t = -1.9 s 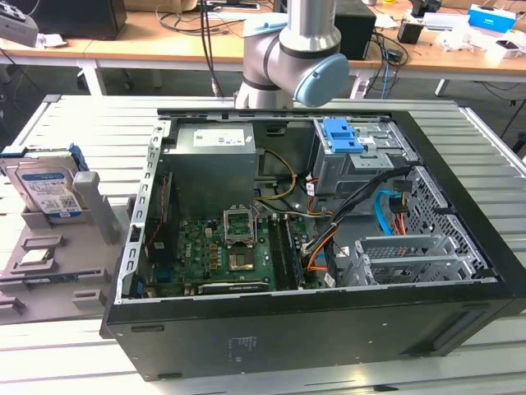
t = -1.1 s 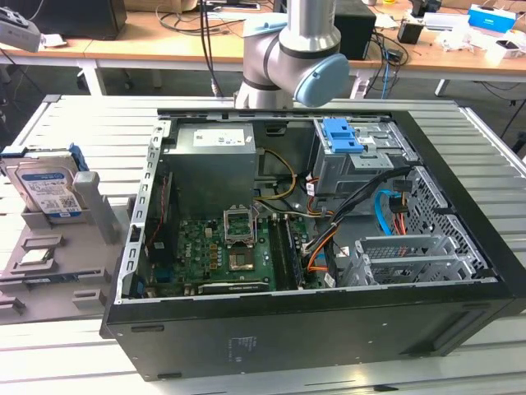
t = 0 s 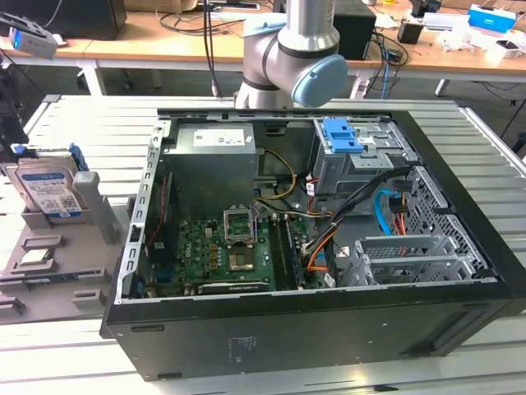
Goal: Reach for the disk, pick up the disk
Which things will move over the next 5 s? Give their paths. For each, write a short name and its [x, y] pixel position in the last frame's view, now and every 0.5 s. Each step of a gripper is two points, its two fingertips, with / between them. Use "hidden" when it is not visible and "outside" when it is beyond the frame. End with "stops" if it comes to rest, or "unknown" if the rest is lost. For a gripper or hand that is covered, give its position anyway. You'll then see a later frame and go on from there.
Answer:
black robot gripper: [8, 161]/[20, 142] [11, 167]/[23, 148] [14, 170]/[25, 152] [16, 173]/[27, 154] [17, 174]/[28, 155] [18, 176]/[30, 157] [19, 177]/[31, 158] [20, 179]/[31, 160] [21, 181]/[32, 162] stops

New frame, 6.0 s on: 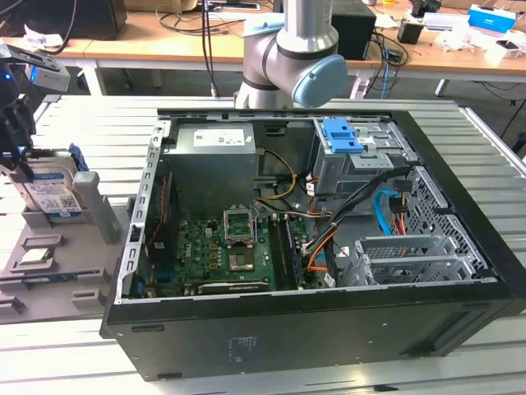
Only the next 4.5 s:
hard disk with blue caddy: [50, 186] [50, 186] [50, 186] [50, 186] [49, 184] [48, 181] [47, 178] [46, 175] [44, 172] [42, 169]
black robot gripper: [25, 180]/[29, 170] [25, 180]/[29, 170] [25, 180]/[29, 170] [25, 180]/[29, 170] [23, 178]/[27, 168] [22, 175]/[26, 165] [20, 173]/[24, 163] [18, 170]/[23, 160] [16, 167]/[21, 157] [14, 164]/[18, 154]

